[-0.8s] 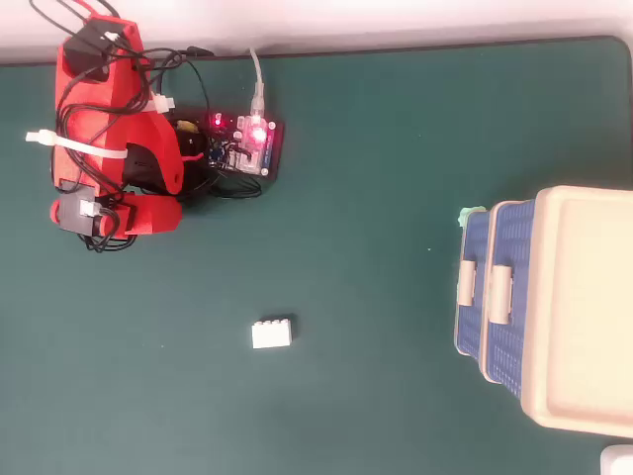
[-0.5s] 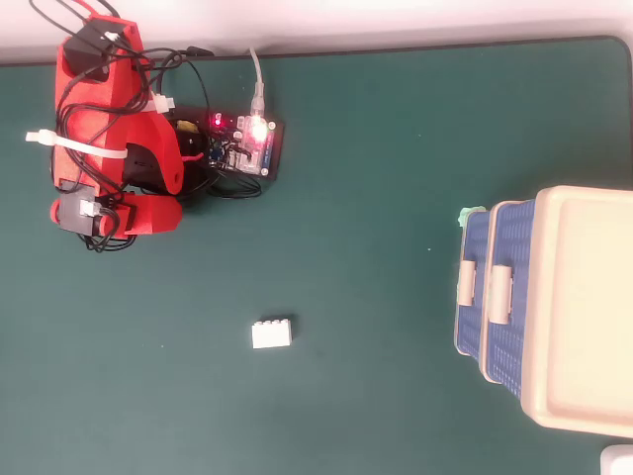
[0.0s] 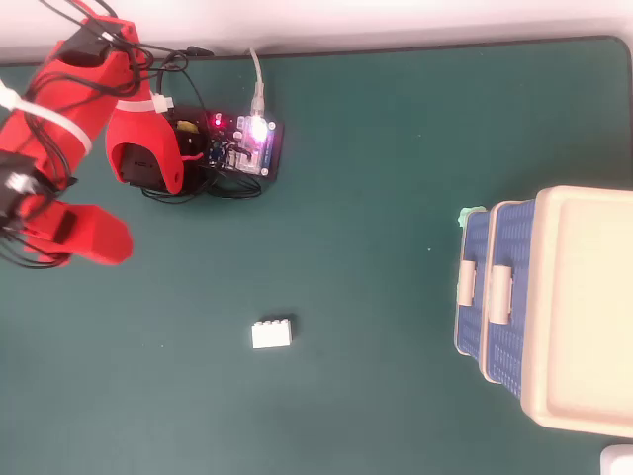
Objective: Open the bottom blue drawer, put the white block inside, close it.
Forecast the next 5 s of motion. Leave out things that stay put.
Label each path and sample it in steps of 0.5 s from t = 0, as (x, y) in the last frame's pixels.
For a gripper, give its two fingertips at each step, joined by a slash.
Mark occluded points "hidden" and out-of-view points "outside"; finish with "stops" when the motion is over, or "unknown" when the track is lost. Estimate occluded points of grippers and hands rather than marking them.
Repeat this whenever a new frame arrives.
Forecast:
white block: (271, 333) (271, 333) (271, 333) (271, 333) (271, 333) (271, 333) (271, 333) (271, 333) (271, 333) (271, 333) (290, 327)
blue drawer with beige handle: (525, 289) (525, 289) (525, 289) (525, 289) (525, 289) (524, 289) (456, 286) (439, 285) stops
gripper: (161, 257)/(130, 238) (291, 249)/(305, 272) (390, 260)/(397, 271) (446, 266)/(451, 274) (467, 265)/(473, 272) (469, 272)/(472, 274) (389, 277)/(392, 279) (320, 282)/(325, 291) (232, 294)/(251, 317) (238, 321)/(262, 339) (248, 324)/(271, 339)

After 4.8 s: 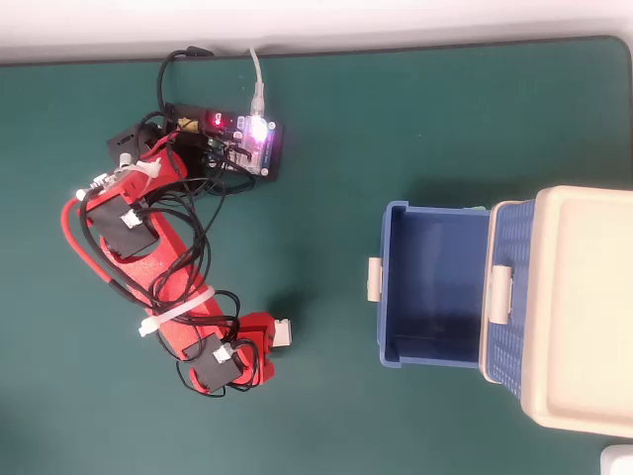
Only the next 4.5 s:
white block: (271, 333) (317, 317) (364, 300) (410, 283) (408, 279) (407, 274) hidden hidden hidden hidden
blue drawer with beige handle: (439, 285) (439, 285) (439, 285) (439, 285) (439, 285) (439, 285) (481, 287) (522, 289) stops
gripper: (244, 327)/(268, 344) (257, 326)/(269, 335) (260, 313)/(275, 324) (384, 289)/(395, 304) (398, 262)/(416, 279) (311, 247)/(328, 279) (341, 259)/(356, 287) (429, 257)/(449, 283) (377, 264)/(397, 293) (191, 269)/(163, 295)

